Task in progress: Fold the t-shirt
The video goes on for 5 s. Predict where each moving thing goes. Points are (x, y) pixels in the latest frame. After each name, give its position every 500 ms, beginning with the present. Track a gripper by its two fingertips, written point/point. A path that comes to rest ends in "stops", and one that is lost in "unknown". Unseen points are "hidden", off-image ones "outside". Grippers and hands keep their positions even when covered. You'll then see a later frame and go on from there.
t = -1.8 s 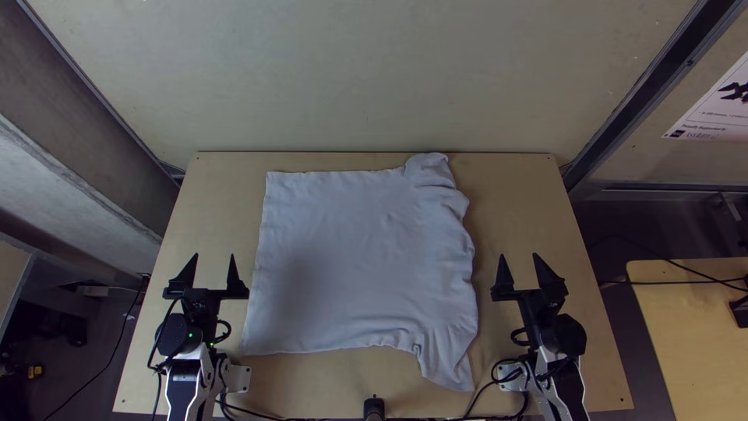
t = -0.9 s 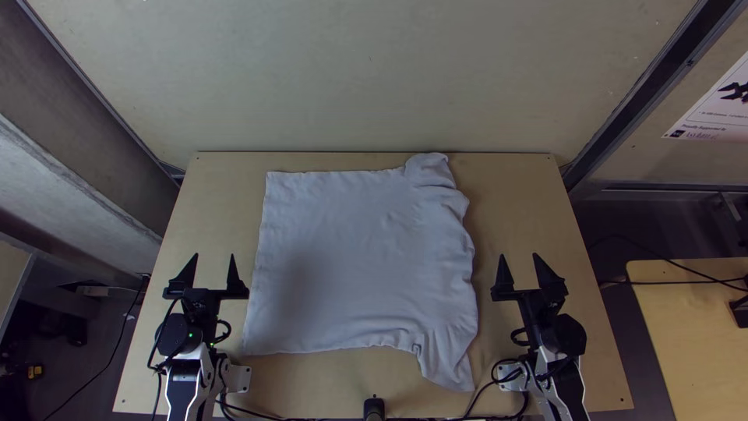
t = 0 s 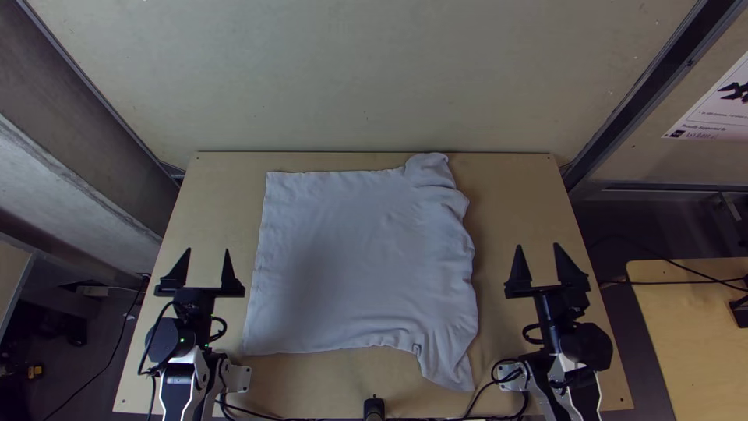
robot's left gripper: (191, 246)/(233, 249) (172, 199)/(218, 203) (174, 138)/(220, 143) (207, 123)/(243, 124) (234, 150)/(264, 148) (246, 166)/(275, 165) (248, 175)/(276, 176) (254, 175)/(282, 176) (254, 175)/(282, 176) (254, 175)/(282, 176) (258, 162)/(286, 162)
robot's right gripper: (516, 244)/(555, 241) (528, 202)/(573, 199) (528, 129)/(573, 130) (498, 110)/(533, 114) (479, 131)/(508, 138) (470, 140)/(497, 148) (468, 144)/(495, 152) (450, 154)/(476, 160) (443, 171)/(468, 177) (432, 170)/(456, 175) (450, 164)/(474, 171)

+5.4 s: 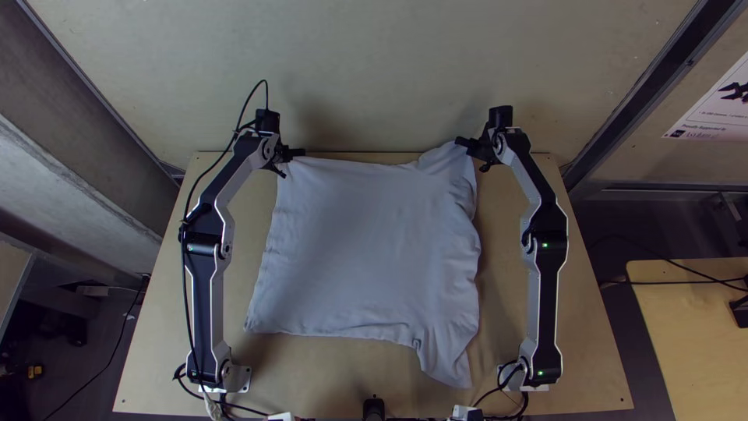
robot's left gripper: (278, 153)/(278, 153) (264, 154)/(264, 154) (258, 160)/(282, 156) (265, 168)/(265, 168) (259, 194)/(259, 194) (261, 217)/(261, 217) (246, 218)/(274, 215) (229, 210)/(261, 206) (216, 253)/(251, 256) (223, 307)/(256, 315) (231, 318)/(262, 327)
robot's right gripper: (458, 145)/(482, 154) (451, 143)/(475, 151) (458, 144)/(485, 152) (458, 170)/(486, 177) (459, 192)/(488, 198) (458, 220)/(486, 225) (469, 223)/(497, 229) (493, 220)/(526, 228) (498, 273)/(535, 277) (481, 299)/(517, 305) (479, 312)/(514, 319)

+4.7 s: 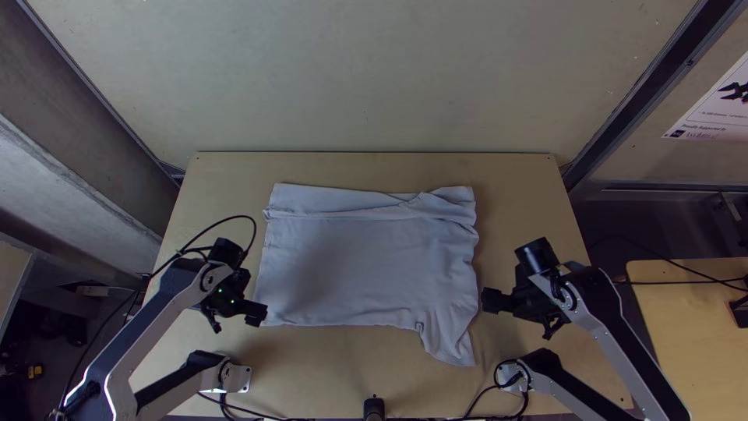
light grey t-shirt: (369, 262) (370, 261) (371, 260) (372, 259) (373, 258) (374, 257) (376, 257) (376, 246) (376, 234) (374, 225) (373, 222)
robot's left gripper: (228, 314)/(259, 322) (233, 318)/(264, 326) (239, 303)/(270, 311) (236, 299)/(267, 305) (236, 299)/(267, 305) (237, 299)/(268, 305) (237, 299)/(267, 306) (233, 277)/(265, 282) (232, 245)/(264, 250) (241, 208)/(272, 212) (249, 194)/(278, 199)
robot's right gripper: (479, 307)/(514, 313) (479, 316)/(514, 322) (466, 328)/(499, 331) (459, 332)/(492, 333) (448, 335)/(480, 333) (448, 325)/(480, 322) (473, 321)/(507, 321) (476, 304)/(510, 303) (481, 262)/(516, 263) (476, 225)/(509, 226) (466, 198)/(496, 199)

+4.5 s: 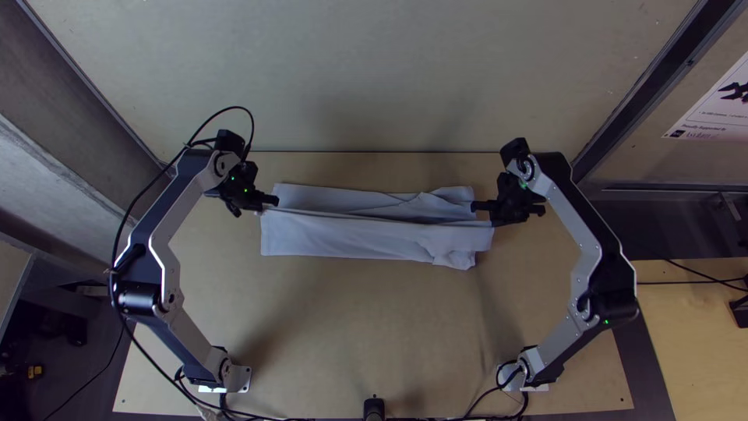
light grey t-shirt: (374, 225) (373, 222) (371, 220) (370, 219) (370, 219) (370, 219) (373, 219) (381, 219) (359, 218) (297, 215) (273, 215)
robot's left gripper: (241, 208)/(272, 212) (249, 194)/(278, 199) (253, 198)/(280, 201) (257, 198)/(284, 197) (245, 207)/(266, 196) (246, 213)/(263, 201) (274, 217)/(292, 207) (310, 217)/(333, 211) (294, 212)/(320, 208) (209, 196)/(241, 199) (184, 176)/(218, 190)
robot's right gripper: (476, 225)/(509, 226) (466, 198)/(496, 199) (459, 206)/(487, 207) (472, 202)/(501, 204) (508, 170)/(543, 177) (529, 164)/(568, 173) (531, 171)/(571, 179) (525, 189)/(564, 197) (511, 206)/(547, 214) (505, 201)/(541, 210) (504, 204)/(539, 214)

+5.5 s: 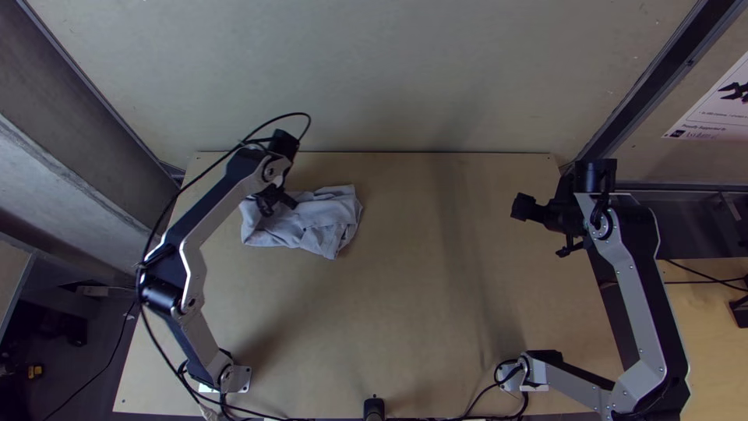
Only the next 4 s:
light grey t-shirt: (300, 219) (312, 219) (323, 219) stops
robot's left gripper: (244, 180)/(274, 200) (297, 196)/(326, 208) (362, 206)/(387, 199) (330, 184)/(359, 183) (223, 119)/(264, 123) (109, 132)/(165, 131) (134, 209)/(186, 208) (173, 238)/(217, 240) (201, 253)/(239, 255)
robot's right gripper: (510, 206)/(545, 217) (519, 211)/(554, 223) (510, 223)/(544, 234) (513, 197)/(548, 205) (558, 124)/(603, 131) (637, 121)/(695, 129) (591, 214)/(646, 216) (528, 246)/(570, 246) (510, 254)/(547, 253)

